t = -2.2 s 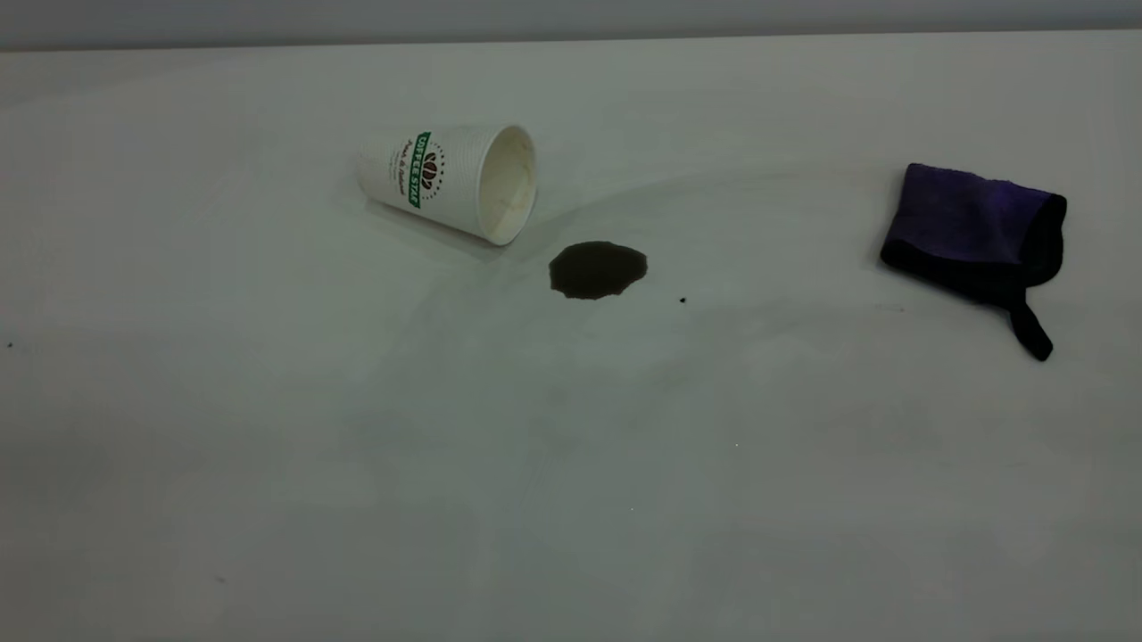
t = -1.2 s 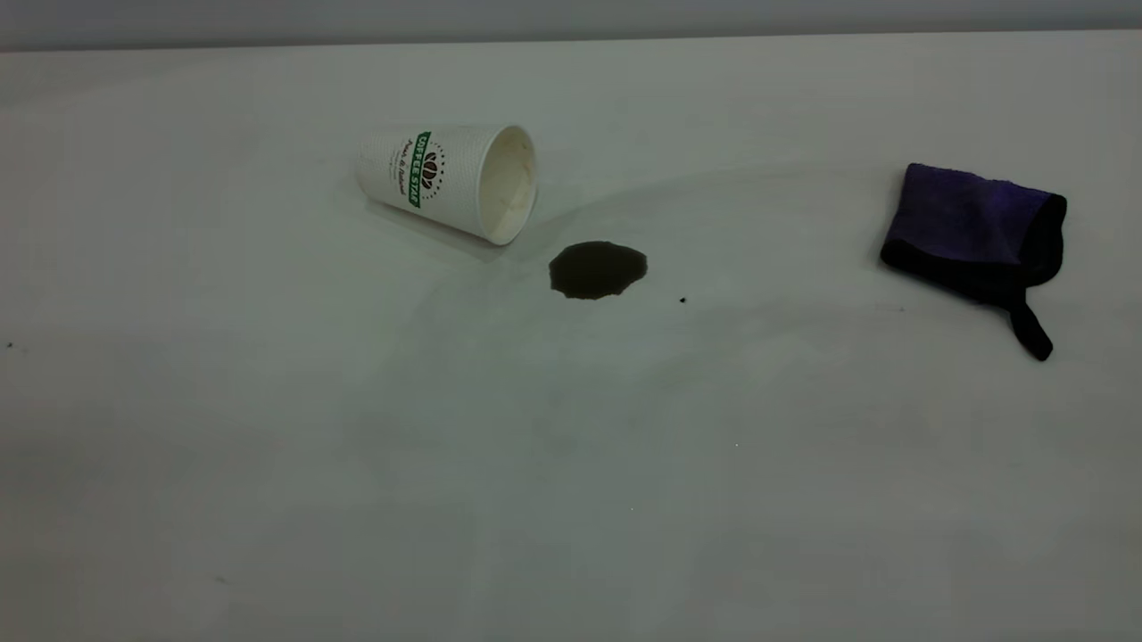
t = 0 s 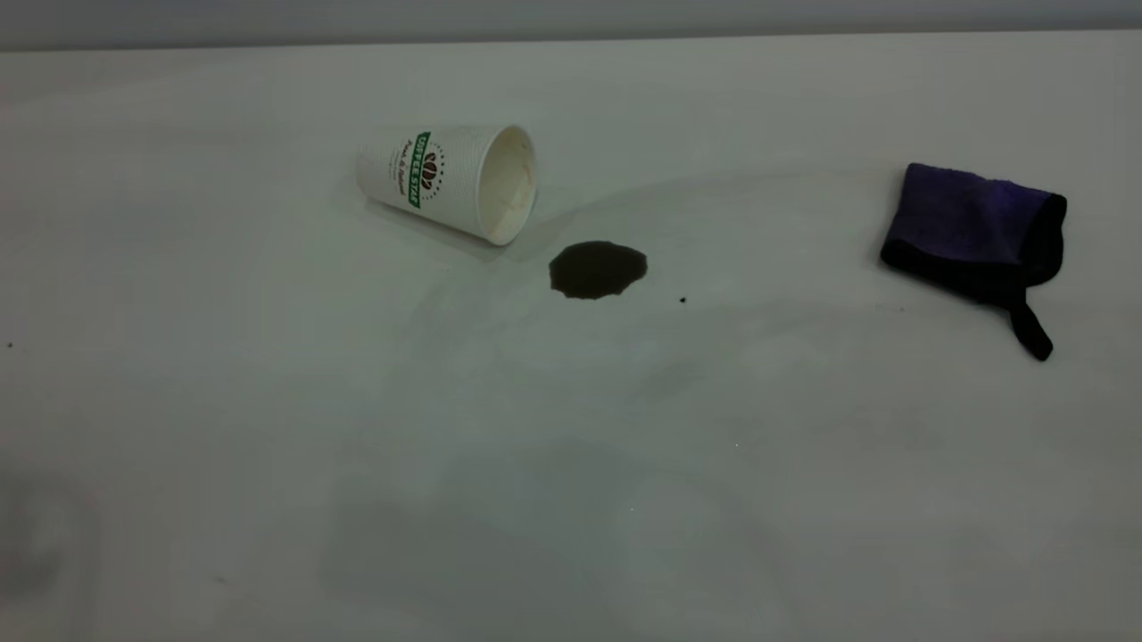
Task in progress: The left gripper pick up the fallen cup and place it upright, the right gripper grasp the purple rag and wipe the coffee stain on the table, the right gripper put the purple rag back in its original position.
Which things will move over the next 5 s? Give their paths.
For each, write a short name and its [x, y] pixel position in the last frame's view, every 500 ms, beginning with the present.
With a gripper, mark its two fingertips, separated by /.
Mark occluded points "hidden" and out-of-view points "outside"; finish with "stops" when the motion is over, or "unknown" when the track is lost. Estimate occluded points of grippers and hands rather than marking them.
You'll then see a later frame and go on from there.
white paper coffee cup: [453, 182] [453, 182] [453, 182] [453, 182] [440, 176] [412, 164] [440, 58] [409, 11] [400, 76] [441, 104] [485, 128]
robot's left gripper: outside outside outside/[553, 58] [493, 43]/[559, 108] [462, 114]/[521, 172] [432, 111]/[449, 132] outside outside outside [431, 80]/[433, 81] [469, 73]/[471, 74]

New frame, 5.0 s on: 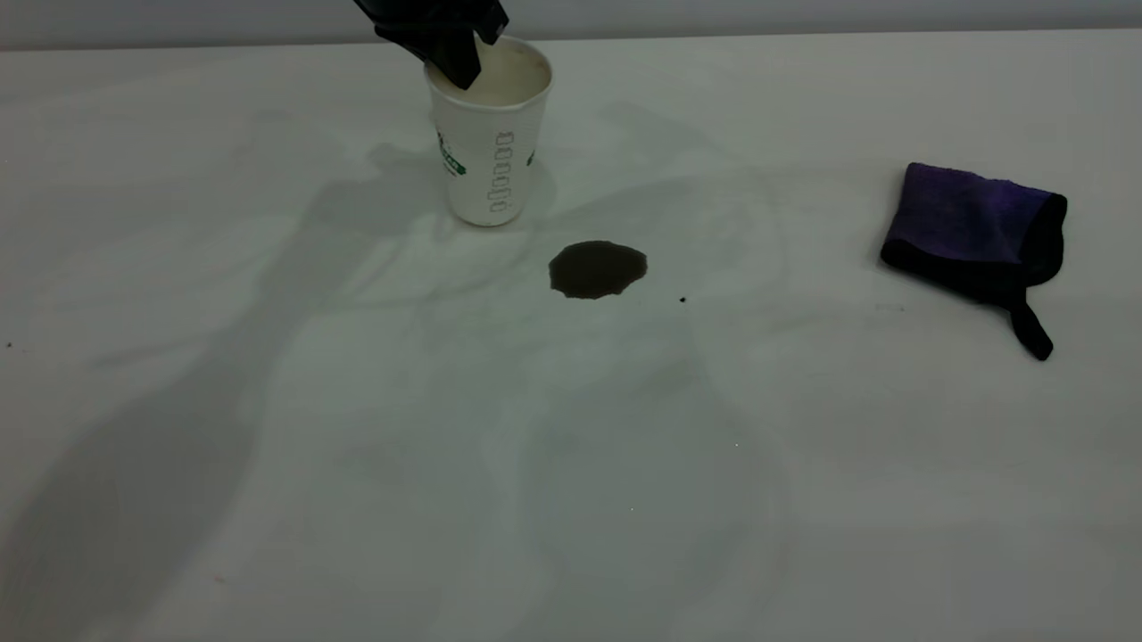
robot's left gripper: [471, 73]/[473, 74] [453, 75]/[488, 89] outside outside outside outside outside outside stops

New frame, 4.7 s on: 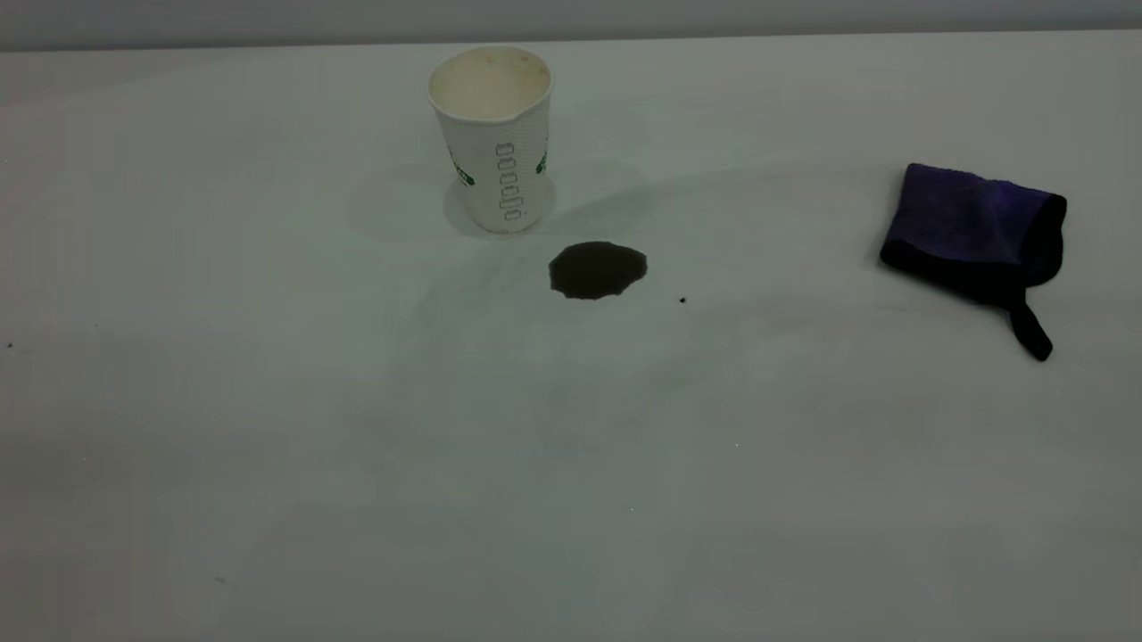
purple rag with black trim: [978, 237] [978, 237] [978, 237] [978, 237] [963, 238] [820, 253] [661, 281] [627, 271] [627, 247] [628, 224] [771, 212]
robot's right gripper: outside outside [1039, 121]/outside [950, 180]/[1040, 163] [952, 199]/[1019, 191] [813, 206]/[822, 206] [658, 237]/[667, 236] [579, 249]/[589, 250] [586, 210]/[596, 214] [652, 185]/[663, 188] [779, 174]/[790, 177]

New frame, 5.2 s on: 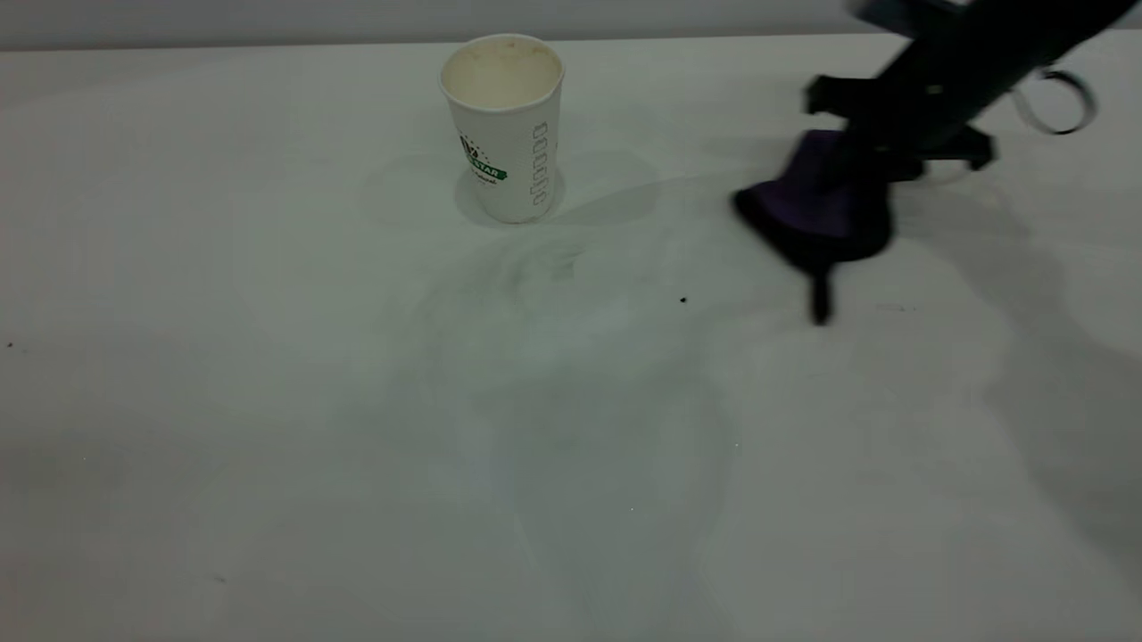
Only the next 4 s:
purple rag with black trim: [819, 209] [984, 228] [1001, 230] stops
robot's right gripper: [841, 177]/[851, 180] [991, 186]/[1057, 198] outside outside outside outside outside outside outside

